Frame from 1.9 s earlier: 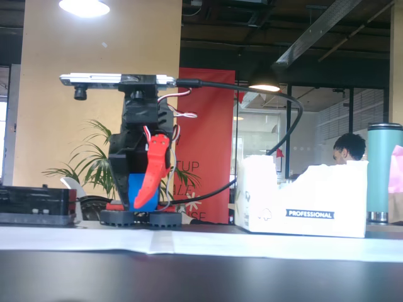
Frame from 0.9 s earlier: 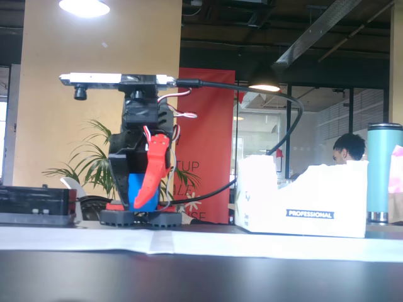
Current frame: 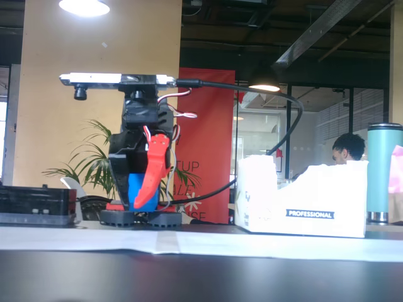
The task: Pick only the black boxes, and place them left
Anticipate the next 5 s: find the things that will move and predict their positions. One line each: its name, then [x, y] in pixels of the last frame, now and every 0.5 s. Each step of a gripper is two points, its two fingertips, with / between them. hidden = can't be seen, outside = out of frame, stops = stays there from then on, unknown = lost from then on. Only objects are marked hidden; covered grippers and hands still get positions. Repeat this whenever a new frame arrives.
orange cube: hidden hidden hidden hidden hidden hidden hidden hidden [10, 220] [41, 221] [72, 222]
gripper: [132, 219]/[132, 219] [132, 219]/[132, 219] [132, 219]/[132, 219] [132, 219]/[132, 219] [132, 219]/[132, 219] [132, 219]/[132, 219] [132, 219]/[132, 219] [133, 219]/[133, 219] [133, 212]/[133, 212] [135, 143]/[184, 141] [123, 71]/[202, 71]

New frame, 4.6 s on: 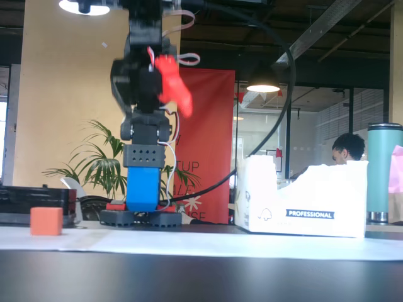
black and white box: hidden hidden hidden hidden hidden hidden hidden [4, 206] [20, 206] [140, 128] [263, 75]
orange cube: [47, 221] [79, 222] [105, 223] [132, 224] [161, 225] [189, 226] [207, 226] [223, 227] [244, 228] [268, 229] [295, 230]
gripper: [136, 126]/[193, 124] [116, 62]/[196, 62] [30, 73]/[112, 85] outside/[45, 128] outside/[14, 162] outside/[24, 214] outside outside/[55, 153] outside/[111, 258] [105, 154]/[143, 155] [300, 65]/[323, 50]

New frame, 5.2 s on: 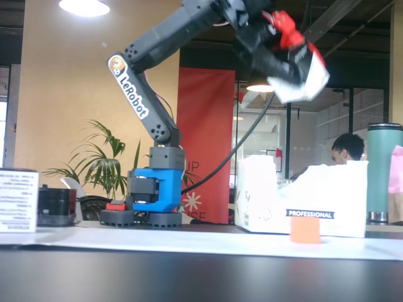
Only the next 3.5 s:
black and white box: [297, 73] [305, 160] [316, 205] stops
black and white box: [10, 201] [34, 201] [55, 201] [78, 202] [105, 204] [140, 189] [207, 109] [279, 82]
black and white box: hidden hidden hidden hidden hidden hidden [0, 201] [12, 202]
orange cube: [305, 230] [333, 231] [352, 232] [373, 233] [394, 233] [402, 233] hidden hidden
red cube: hidden hidden hidden [5, 222] [28, 222] [58, 224] [86, 224] [118, 226]
gripper: [310, 88]/[329, 74] [300, 165]/[337, 159] [310, 116]/[365, 97] [199, 75]/[265, 25] [102, 147]/[124, 138] [126, 232]/[161, 246] [193, 186]/[222, 180] [305, 98]/[327, 79]

